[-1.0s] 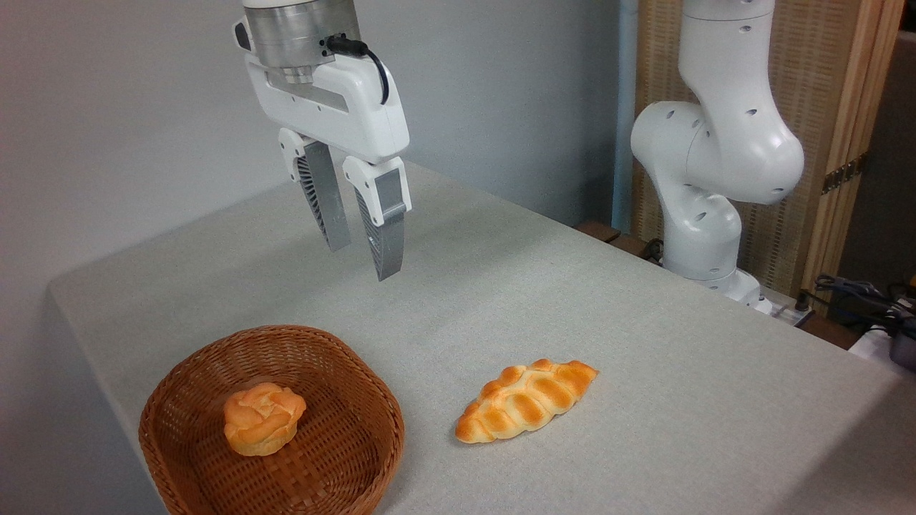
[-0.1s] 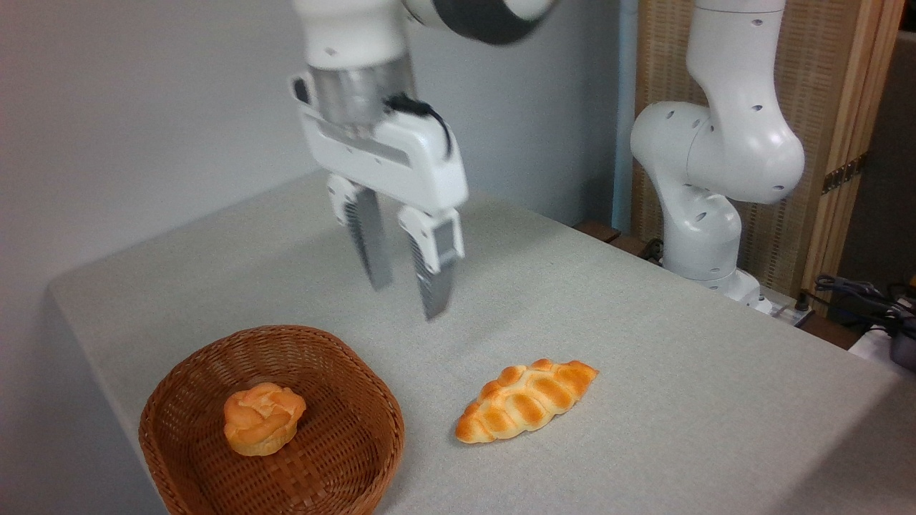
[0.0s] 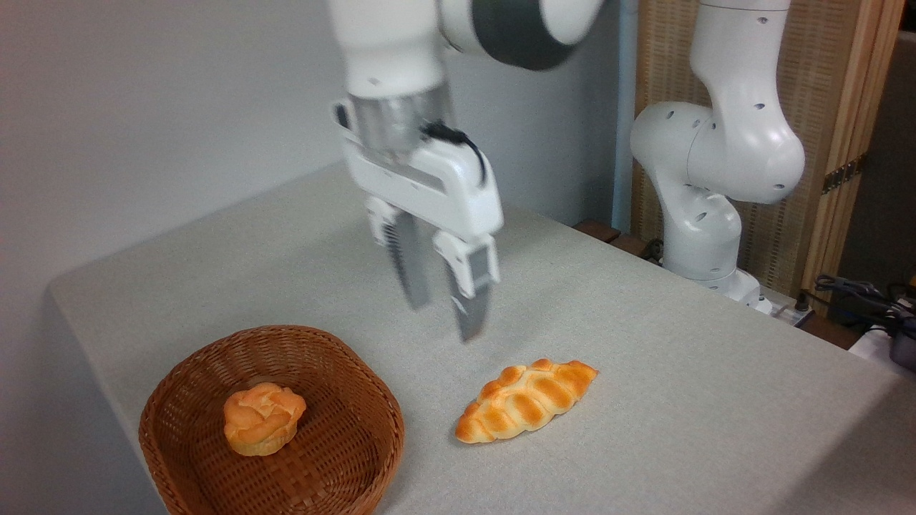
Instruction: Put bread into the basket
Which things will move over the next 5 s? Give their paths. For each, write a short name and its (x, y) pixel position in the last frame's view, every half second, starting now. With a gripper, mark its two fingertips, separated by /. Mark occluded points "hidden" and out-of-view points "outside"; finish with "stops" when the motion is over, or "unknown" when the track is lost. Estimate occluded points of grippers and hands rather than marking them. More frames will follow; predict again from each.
long braided bread: (525, 401) (525, 401) (524, 399) (523, 398) (523, 396) (522, 395) (422, 424) (322, 453) (285, 470) stops
robot gripper: (421, 306)/(472, 338) (494, 365)/(541, 403) (505, 382)/(547, 413) (506, 381)/(541, 409) (507, 381)/(535, 404) (508, 381)/(530, 399) (410, 409)/(431, 425) (311, 438)/(333, 450) (260, 425)/(301, 451) (304, 316)/(354, 353) (358, 257)/(406, 293)

